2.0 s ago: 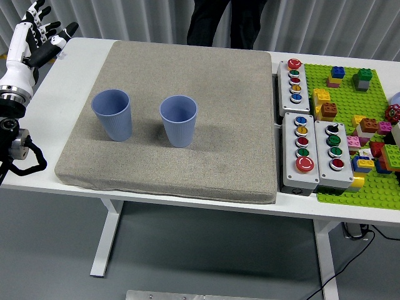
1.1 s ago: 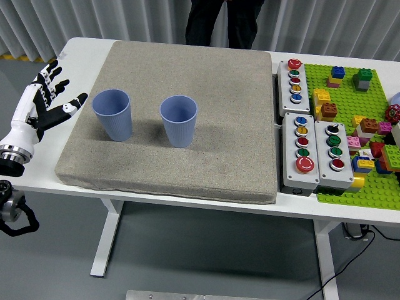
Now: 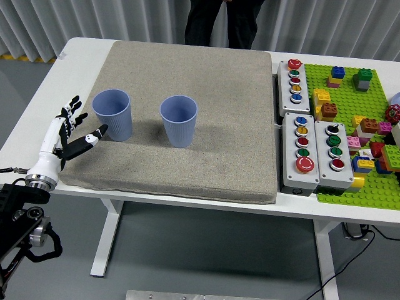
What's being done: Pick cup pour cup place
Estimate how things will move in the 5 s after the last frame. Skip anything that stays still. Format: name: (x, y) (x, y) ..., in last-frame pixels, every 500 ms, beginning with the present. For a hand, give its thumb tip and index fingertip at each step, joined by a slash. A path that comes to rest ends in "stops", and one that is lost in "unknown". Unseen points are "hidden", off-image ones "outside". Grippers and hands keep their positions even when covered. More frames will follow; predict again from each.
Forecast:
white five-fingered robot hand: (106, 127)/(78, 97) (118, 133)/(91, 104) (121, 132)/(93, 105) (123, 132)/(96, 107) (127, 127)/(98, 104) (128, 120)/(99, 96) (132, 117)/(107, 92) (131, 116)/(106, 90) (134, 118)/(108, 93) (132, 117)/(103, 94) (134, 112)/(105, 88)

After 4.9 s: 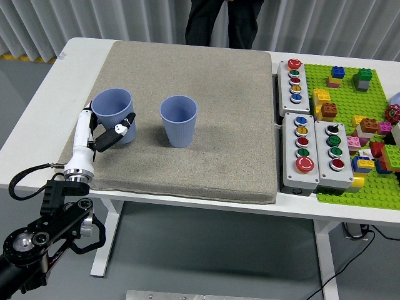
blue plastic cup: (116, 116) (116, 96) (135, 68) (148, 68) (152, 78) (154, 81) (155, 80) (156, 81) (154, 79) (153, 76) (153, 75)
white five-fingered robot hand: (134, 115)/(105, 92) (136, 99)/(106, 73) (155, 83)/(128, 44) (165, 88)/(152, 43) (163, 99)/(162, 55) (162, 103)/(167, 59) (162, 101)/(169, 58) (161, 101)/(171, 59) (159, 99)/(170, 58) (157, 96)/(168, 54) (158, 95)/(168, 52)

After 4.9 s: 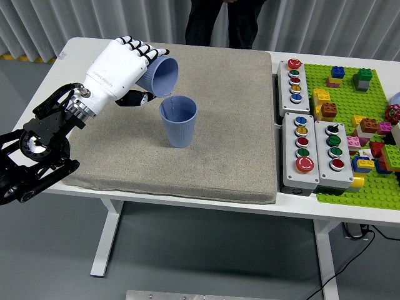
blue plastic cup: (153, 74) (154, 76) (154, 78) (153, 80) (153, 79) (141, 63) (114, 48) (110, 71) (114, 100) (115, 110) (113, 115)
white five-fingered robot hand: (157, 94)/(168, 52) (158, 96)/(169, 54) (158, 98)/(169, 56) (157, 100)/(168, 59) (157, 99)/(168, 58) (154, 83)/(148, 39) (135, 58)/(108, 24) (130, 73)/(100, 47) (133, 97)/(104, 78) (133, 108)/(105, 89) (131, 114)/(103, 94)

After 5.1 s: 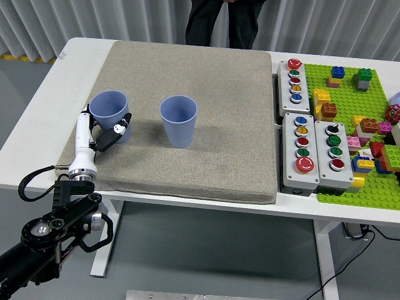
white five-fingered robot hand: (130, 115)/(102, 95) (135, 116)/(106, 92) (138, 119)/(102, 92) (121, 125)/(86, 96) (109, 90)/(66, 51) (55, 16)/(53, 13) (22, 0)/(38, 1) (18, 0)/(37, 1) (12, 0)/(29, 1) stops

